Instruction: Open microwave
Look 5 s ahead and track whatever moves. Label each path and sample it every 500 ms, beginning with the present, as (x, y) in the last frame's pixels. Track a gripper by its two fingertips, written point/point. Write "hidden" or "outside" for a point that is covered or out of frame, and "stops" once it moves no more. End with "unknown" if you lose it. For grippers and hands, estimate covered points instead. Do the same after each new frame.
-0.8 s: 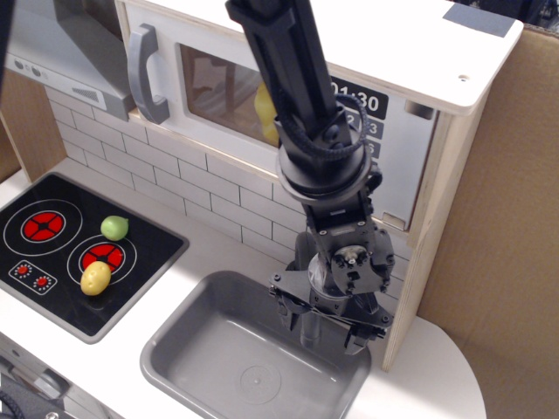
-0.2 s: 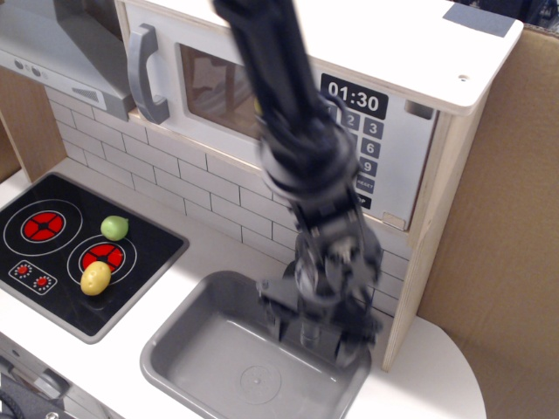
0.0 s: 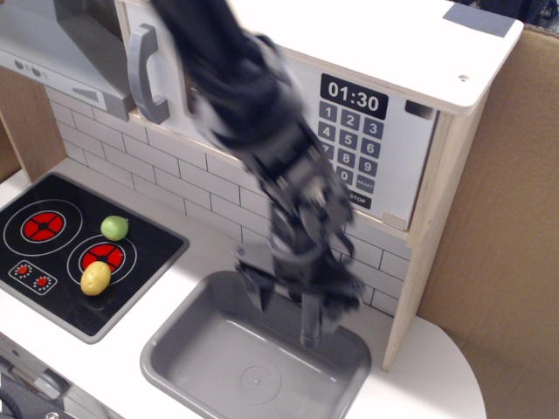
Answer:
white microwave door: (271, 111) (271, 111) (271, 111) (271, 111) (271, 111) (271, 111) (266, 118) (251, 142) (245, 155) stops
black robot gripper: (262, 310)/(330, 332) (194, 216)/(261, 230) (149, 150)/(213, 160) (137, 127)/(196, 137) (125, 105)/(179, 115) (128, 100)/(164, 107) (115, 114)/(134, 119) (77, 151)/(100, 159) (94, 112)/(142, 110) (124, 69)/(185, 57) (128, 70)/(190, 60)

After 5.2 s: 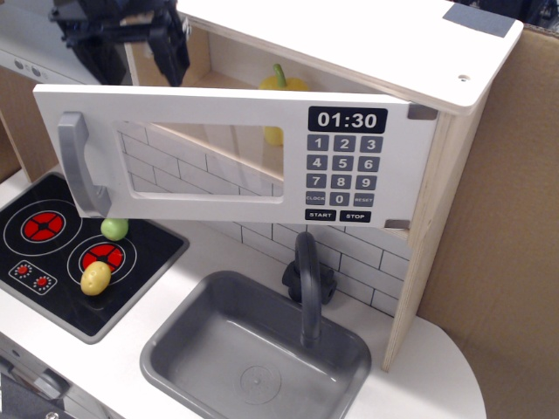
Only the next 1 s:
white microwave door: (243, 159) (241, 172) (243, 204)
black robot gripper: (113, 91)/(176, 86) (138, 134)/(206, 135) (183, 167)/(255, 175)

